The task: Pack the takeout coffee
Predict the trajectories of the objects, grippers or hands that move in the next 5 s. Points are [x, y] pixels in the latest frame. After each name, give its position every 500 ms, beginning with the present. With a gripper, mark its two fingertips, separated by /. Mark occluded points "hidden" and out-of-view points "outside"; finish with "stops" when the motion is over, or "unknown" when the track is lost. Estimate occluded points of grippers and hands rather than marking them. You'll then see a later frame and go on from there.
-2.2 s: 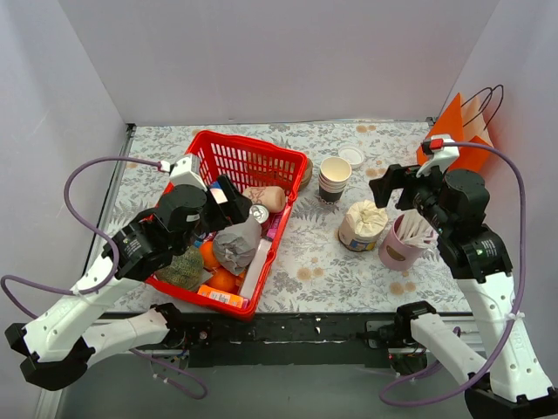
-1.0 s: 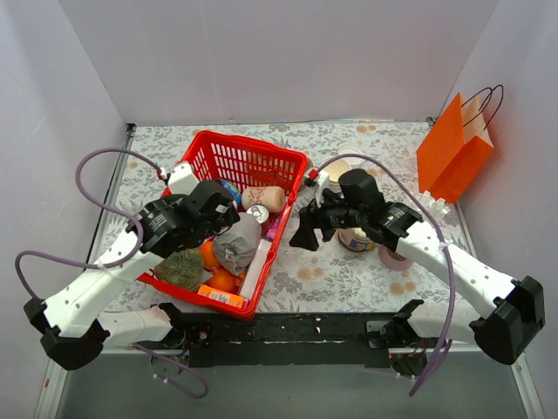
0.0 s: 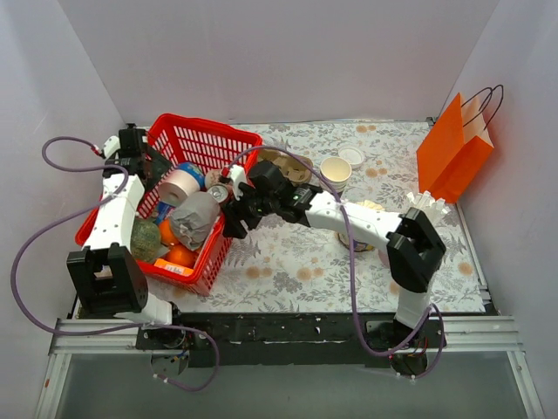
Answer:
red basket of groceries: [173, 203] [145, 187] [133, 179] stops
stack of paper cups: [334, 182] [334, 182] [334, 182] [334, 182] hidden [334, 182] [334, 182] [333, 182] [330, 183] [319, 189] [313, 193]
black paper coffee cup: [335, 176] [335, 176] [335, 176] [335, 176] hidden [335, 176] [335, 176] [334, 177] [330, 179] [321, 184] [315, 187]
robot's left gripper: [142, 196]/[163, 172] [133, 172]/[153, 149] [147, 155]/[166, 134] [164, 144]/[186, 128] [216, 193]/[237, 181] [227, 204]/[248, 193] [234, 203]/[258, 193] [239, 202]/[264, 194] [240, 202]/[264, 194] [264, 200]/[287, 192] [279, 197]/[299, 185]
robot's right gripper: [223, 234]/[232, 220] [189, 211]/[199, 198] [183, 196]/[193, 185] [218, 192]/[233, 182] [272, 197]/[295, 183] [329, 181]/[357, 178] [347, 172]/[364, 173] [347, 169]/[354, 169] [345, 170]/[345, 170] [336, 172]/[336, 172] [329, 177]/[329, 177]

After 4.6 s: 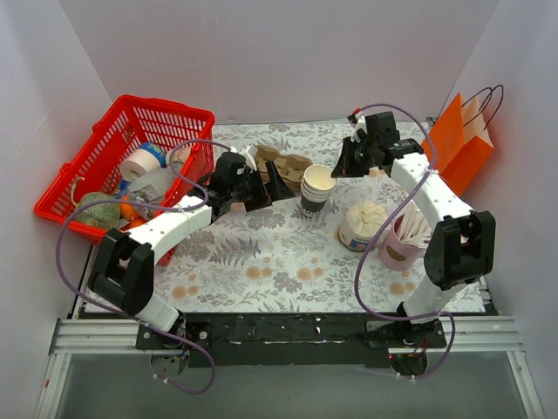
stack of paper cups: [316, 191] [311, 194] [314, 193] [316, 192] [314, 193] [303, 203] [295, 212] stops
black paper coffee cup: [318, 185] [314, 187] [314, 188] [315, 188] [314, 188] [305, 198] [297, 207] stops
robot's left gripper: [271, 202]/[293, 194] [280, 197]/[300, 185] [280, 202]/[300, 189] [279, 204]/[302, 192] [280, 201]/[304, 190] [280, 183]/[304, 172] [281, 191]/[297, 185] [283, 200]/[290, 198] [282, 203]/[284, 203] stops
robot's right gripper: [333, 174]/[333, 174] [327, 177]/[327, 177] [326, 178]/[326, 178] [327, 179]/[327, 179] [330, 178]/[330, 178] [319, 190]/[319, 190] [311, 197]/[311, 197] [309, 198]/[309, 198] [304, 200]/[311, 199] [319, 203]/[338, 201] [314, 209]/[329, 211]

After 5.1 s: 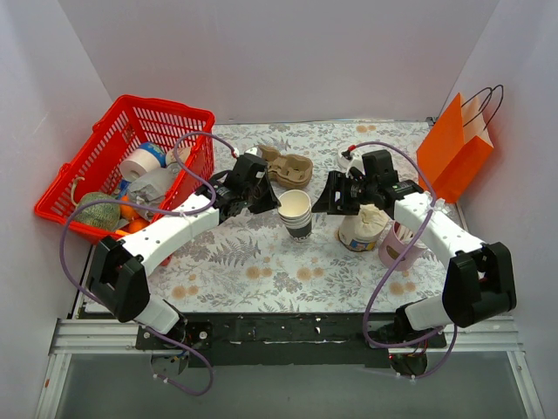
stack of paper cups: [296, 216] [296, 215] [297, 215] [300, 221] [302, 222] [301, 221] [299, 219] [304, 198] [317, 164] [326, 159] [329, 158]
black paper coffee cup: [296, 209] [296, 209] [296, 208] [300, 207] [299, 190] [283, 200] [258, 239] [254, 247] stops
cardboard cup carrier: [279, 168] [279, 168] [279, 168] [279, 168] [279, 168] [279, 168] [279, 168] [279, 165] [278, 157] stops
robot's left gripper: [278, 204]/[279, 204] [278, 204]/[280, 203] [281, 203]/[282, 203] [285, 204]/[287, 203] [284, 192]/[285, 191] [246, 179]/[247, 179] [232, 240]/[233, 239] [238, 245]/[239, 245] [235, 246]/[246, 242] [231, 236]/[259, 225] [226, 235]/[255, 223]
robot's right gripper: [313, 208]/[327, 211] [312, 207]/[326, 210] [311, 203]/[325, 206] [313, 209]/[326, 212] [315, 196]/[329, 199] [309, 202]/[325, 201] [310, 214]/[318, 212] [316, 194]/[317, 194] [331, 157]/[332, 157] [342, 155]/[342, 155] [336, 149]/[349, 149]

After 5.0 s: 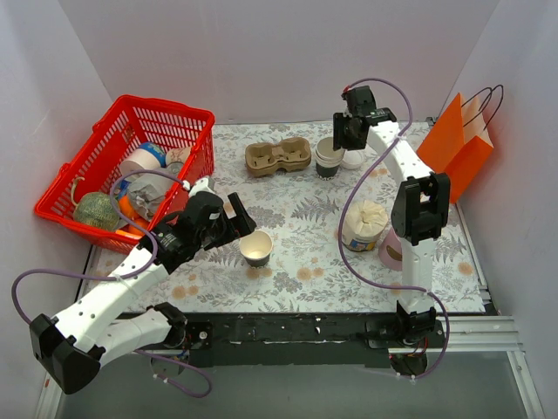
robot's right gripper: [336, 149]/[349, 149] [357, 132]/[370, 134] [344, 146]/[352, 146] [341, 150]/[348, 150] [340, 156]/[347, 155] [342, 163]/[349, 161] [339, 166]/[347, 163] [338, 166]/[347, 162] [339, 165]/[347, 161] stops

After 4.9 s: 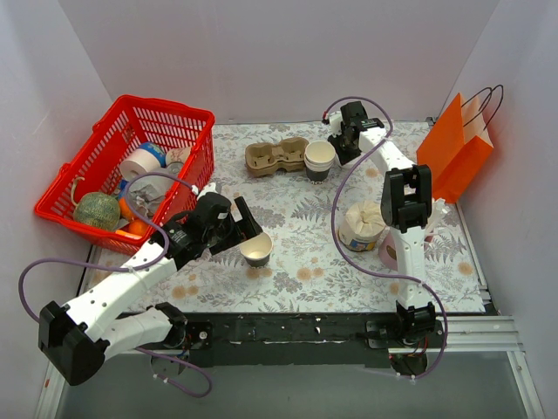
white plastic lid: [350, 157] [350, 157] [352, 158] hidden hidden hidden hidden [269, 185] [267, 186] [267, 192] [270, 194]
robot's left gripper: [233, 242]/[261, 229] [232, 242]/[260, 230] [232, 242]/[260, 229] [233, 240]/[260, 227] [234, 217]/[262, 204] [237, 194]/[263, 178] [243, 187]/[263, 165] [245, 193]/[264, 171] [257, 184]/[261, 179] [260, 189]/[262, 186] [262, 193]/[264, 190]
robot's right gripper: [342, 164]/[345, 162] [343, 162]/[343, 162] [348, 163]/[348, 163] [351, 153]/[351, 153] [343, 141]/[343, 141] [295, 168]/[295, 168] [272, 198]/[272, 198] [270, 197]/[270, 197] [264, 200]/[264, 200] [266, 223]/[271, 198] [270, 221]/[276, 194]

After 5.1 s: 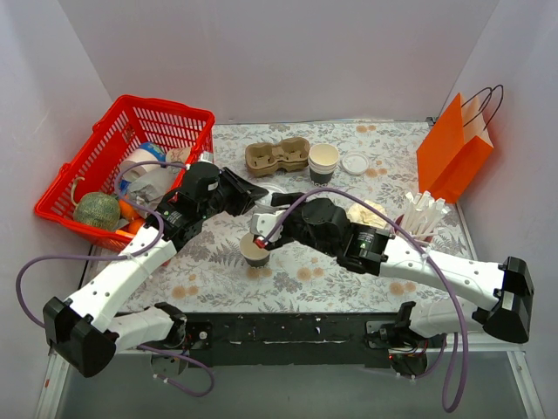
white plastic lid: [270, 195] [268, 200] hidden [269, 220] [259, 236] [259, 237] [259, 238] [260, 238] [260, 238] [260, 238] [257, 245]
robot's left gripper: [264, 194]/[266, 191] [263, 203]/[273, 186] [231, 199]/[247, 179] [218, 233]/[237, 217] [230, 251]/[250, 235] [235, 257]/[252, 238] [236, 257]/[253, 237] stops
robot's right gripper: [268, 219]/[273, 194] [267, 205]/[269, 197] [268, 219]/[271, 214] [263, 222]/[266, 220] [257, 229]/[259, 229] [257, 230]/[261, 231] [261, 234]/[267, 235] [259, 235]/[266, 234] [262, 234]/[270, 232] [262, 234]/[270, 232] [261, 239]/[269, 235]

